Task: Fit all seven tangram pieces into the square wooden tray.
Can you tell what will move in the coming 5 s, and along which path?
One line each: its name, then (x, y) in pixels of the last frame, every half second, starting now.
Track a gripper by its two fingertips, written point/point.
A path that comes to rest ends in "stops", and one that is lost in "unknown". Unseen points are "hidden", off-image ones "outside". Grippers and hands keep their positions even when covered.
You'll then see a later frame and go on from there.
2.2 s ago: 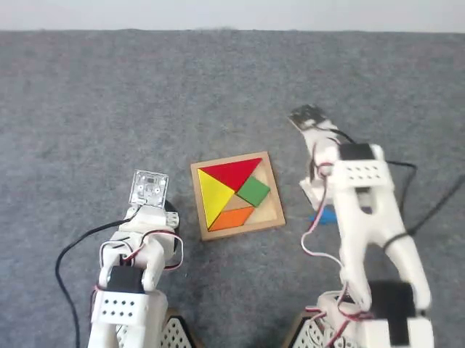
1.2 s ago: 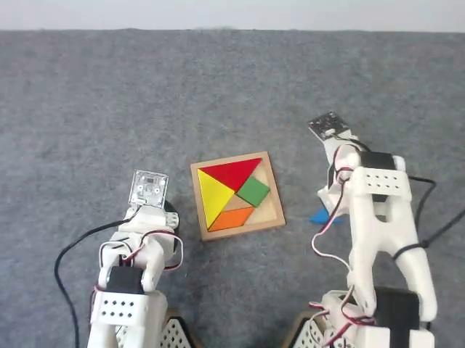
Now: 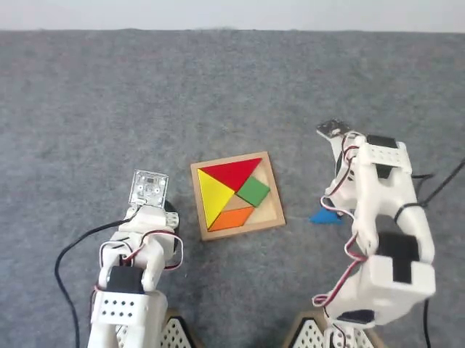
right gripper: (339, 212)/(364, 193) (342, 208)/(364, 192) (341, 202)/(361, 190) (328, 201)/(347, 189) (307, 201)/(326, 188) (286, 201)/(304, 187) (273, 203)/(288, 189) (271, 209)/(280, 193) (269, 216)/(273, 196) (270, 218)/(268, 198) (270, 219)/(264, 199)

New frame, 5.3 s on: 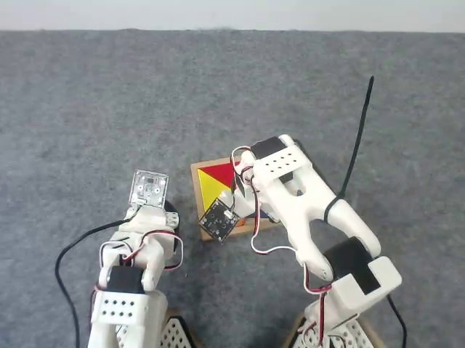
blue triangle tangram piece: hidden (325, 215) (325, 215) hidden hidden hidden (325, 215) hidden hidden hidden (348, 248)
right gripper: (271, 220)/(262, 200) (268, 211)/(260, 187) (280, 183)/(286, 160) (298, 206)/(315, 188) (311, 219)/(329, 200) (325, 219)/(341, 199) (326, 225)/(336, 201) (321, 221)/(329, 202) (322, 222)/(327, 206) (322, 215)/(328, 200) (318, 191)/(328, 175)

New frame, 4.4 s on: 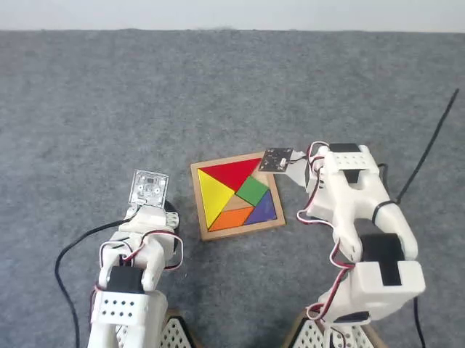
blue triangle tangram piece: hidden (348, 248) (348, 248) (348, 248) (348, 248) (348, 248) (348, 248) (348, 248) (345, 247) (347, 219) (320, 183)
right gripper: (323, 220)/(328, 205) (319, 196)/(328, 180) (329, 199)/(345, 189) (342, 217)/(362, 218) (351, 226)/(372, 234) (341, 232)/(366, 240) (340, 235)/(365, 244) (339, 238)/(361, 247) (336, 242)/(355, 247) (338, 217)/(357, 219) (312, 182)/(330, 179)

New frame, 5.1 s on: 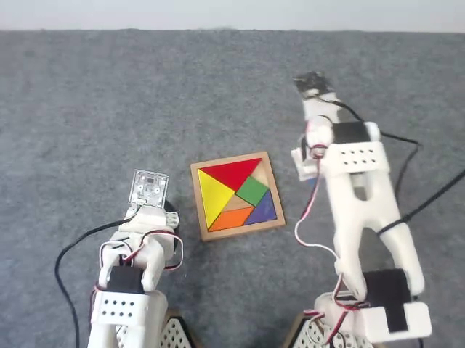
blue triangle tangram piece: (313, 176) (286, 159) (265, 164) (251, 170) (250, 175) (251, 175) (251, 175) (251, 175) (251, 175) hidden hidden
right gripper: (305, 175)/(323, 171) (277, 160)/(294, 153) (264, 170)/(270, 157) (256, 178)/(252, 161) (257, 158)/(259, 142) (265, 134)/(280, 122) (271, 154)/(284, 147) (264, 169)/(274, 163) (257, 184)/(264, 179) (252, 181)/(259, 176) (247, 177)/(254, 173)

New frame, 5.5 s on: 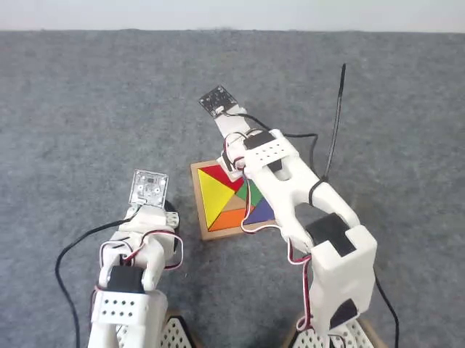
right gripper: (242, 174)/(248, 170) (249, 164)/(255, 160) (262, 176)/(268, 173) (268, 178)/(273, 175) (266, 172)/(272, 169) (290, 193)/(296, 190) (318, 215)/(324, 213) (331, 219)/(336, 217) stops

